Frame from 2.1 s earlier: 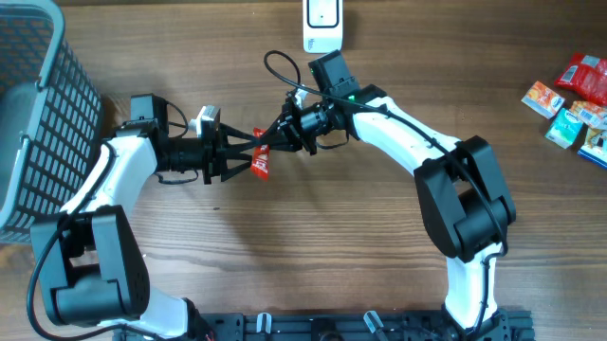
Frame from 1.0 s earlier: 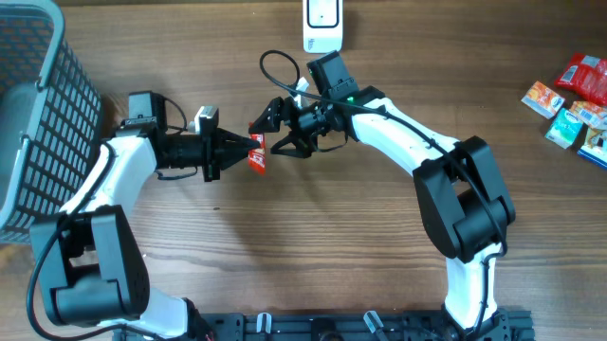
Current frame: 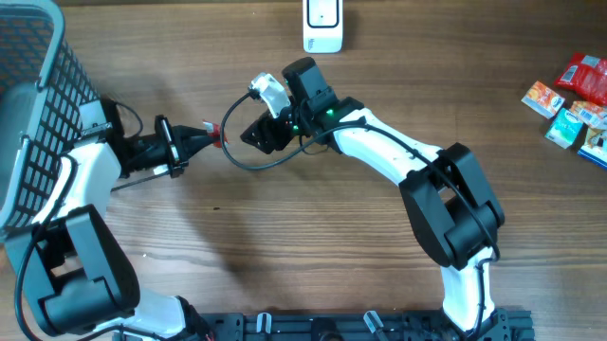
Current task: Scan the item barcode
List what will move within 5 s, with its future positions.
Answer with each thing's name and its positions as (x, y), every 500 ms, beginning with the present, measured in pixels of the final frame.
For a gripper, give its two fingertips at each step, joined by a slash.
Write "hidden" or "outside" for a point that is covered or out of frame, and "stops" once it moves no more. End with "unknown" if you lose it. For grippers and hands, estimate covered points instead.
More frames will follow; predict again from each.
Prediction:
red stick sachet: (214, 134) (197, 122) (197, 118) (200, 115) (201, 113) (217, 99) (238, 83) (258, 66) (267, 82) (276, 94) (275, 92)
robot's left gripper: (219, 135)/(219, 135) (202, 125)/(202, 125) (203, 123)/(203, 123) (203, 121)/(203, 120) (203, 120)/(203, 120) (203, 120)/(203, 120) (204, 122)/(197, 107) (207, 133)/(185, 91) (229, 143)/(226, 99) (220, 174)/(239, 136) (201, 179)/(223, 142)
robot's right gripper: (243, 137)/(259, 121) (227, 136)/(236, 116) (211, 149)/(214, 128) (203, 145)/(206, 123) (197, 133)/(202, 111) (200, 126)/(201, 124) (204, 115)/(205, 114) (253, 85)/(254, 85) (267, 108)/(268, 108) stops

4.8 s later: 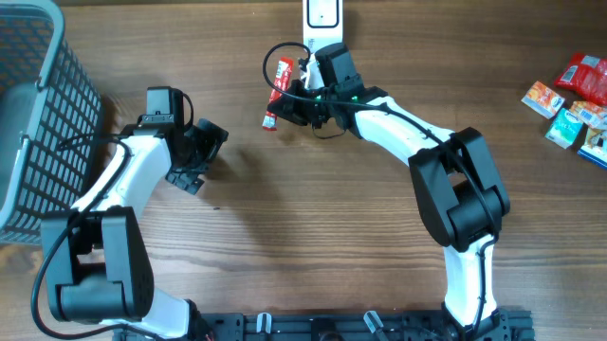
red stick sachet: (279, 93) (269, 90) (259, 88) (257, 86) hidden hidden (340, 25) (355, 8) (350, 19) (357, 22) (363, 19)
robot's right gripper: (270, 109)/(271, 110) (268, 109)/(269, 110) (250, 104)/(251, 105) (248, 104)/(249, 104) (275, 121)/(277, 121) (311, 67)/(312, 67) (362, 18)/(364, 17) (359, 6)/(360, 5) (364, 27)/(364, 26) (355, 12)/(356, 11) (381, 16)/(381, 15)

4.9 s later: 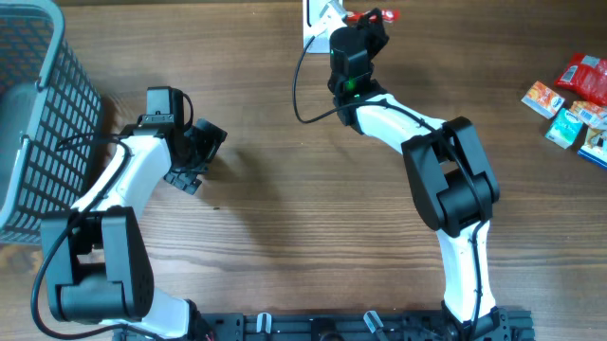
red stick sachet: (365, 16) (352, 36) (349, 53) (352, 74) (359, 87) (366, 101) hidden (389, 96) (389, 96) (389, 96) (376, 110)
robot's right gripper: (376, 14)/(377, 13) (352, 36)/(352, 35) (372, 51)/(373, 51) (367, 80)/(367, 80) (375, 80)/(376, 79) (378, 103)/(379, 103) (379, 105)/(389, 102) (359, 105)/(394, 99) (395, 86)/(437, 93) (389, 96)/(418, 105) (390, 114)/(393, 115)

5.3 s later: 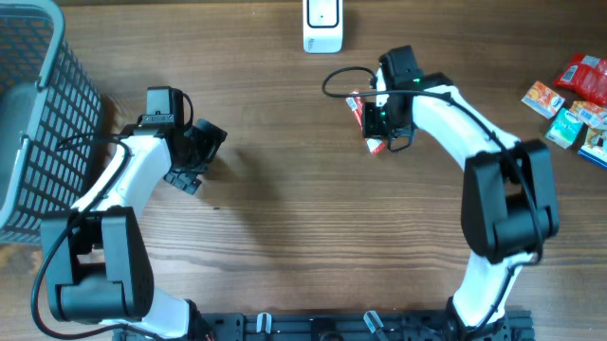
red stick sachet: (366, 121) hidden (386, 132) (390, 139) (391, 139) (391, 139) (393, 143) (330, 149) (292, 176) (274, 180) (269, 171)
robot's left gripper: (201, 179)/(222, 142) (201, 179)/(222, 142) (201, 179)/(222, 142) (201, 179)/(222, 142) (201, 179)/(222, 142) (201, 179)/(222, 142) (201, 179)/(222, 142) (201, 179)/(222, 142) (201, 179)/(222, 142) (201, 179)/(222, 142) (221, 178)/(241, 141)
robot's right gripper: (370, 131)/(371, 131) (383, 125)/(383, 125) (385, 139)/(387, 139) (345, 166)/(378, 155) (364, 149)/(405, 141) (383, 152)/(397, 149) (391, 152)/(392, 152) (327, 162)/(327, 162) (297, 196)/(298, 197) (276, 187)/(276, 188) (274, 183)/(274, 183)

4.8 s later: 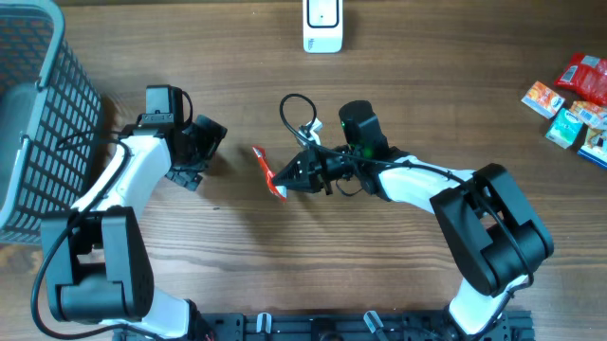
red stick sachet: (269, 171) (269, 171) (270, 171) (270, 173) (257, 174) (240, 175) (223, 176) (223, 176) (223, 176) (223, 176) (249, 134)
robot's left gripper: (204, 176)/(225, 139) (243, 175)/(264, 140) (264, 152)/(268, 146) (269, 146)/(269, 146) (228, 154)/(228, 154) (204, 147)/(204, 147) (200, 157)/(200, 157) (202, 162)/(202, 162) (206, 168)/(206, 168) (206, 168)/(206, 168) (178, 159)/(212, 122)
robot's right gripper: (274, 183)/(274, 183) (273, 181)/(274, 182) (272, 178)/(272, 179) (269, 172)/(274, 181) (277, 169)/(292, 181) (262, 161)/(289, 151) (231, 201)/(250, 176) (234, 198)/(250, 172) (230, 206)/(244, 179) (239, 190)/(240, 189) (258, 163)/(260, 161)

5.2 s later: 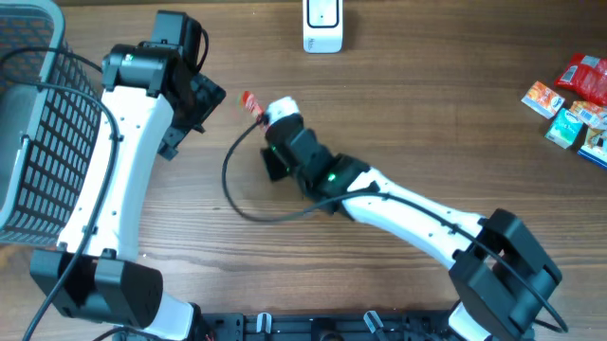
red stick sachet: (260, 117) (283, 58) (313, 17) (311, 6) (315, 6) (347, 17) (431, 36) (521, 67) (542, 113) (545, 119) (548, 116)
robot's left gripper: (171, 145)/(206, 106) (166, 159)/(203, 122) stops
robot's right gripper: (270, 137)/(272, 136) (276, 84)/(278, 85) (324, 44)/(326, 45) (295, 8)/(297, 9) (302, 18)/(304, 19) (333, 47)/(335, 48) (414, 45)/(416, 47) (495, 75)/(496, 78) (543, 78)/(554, 119) (517, 44)/(538, 88) (407, 69)/(452, 92)

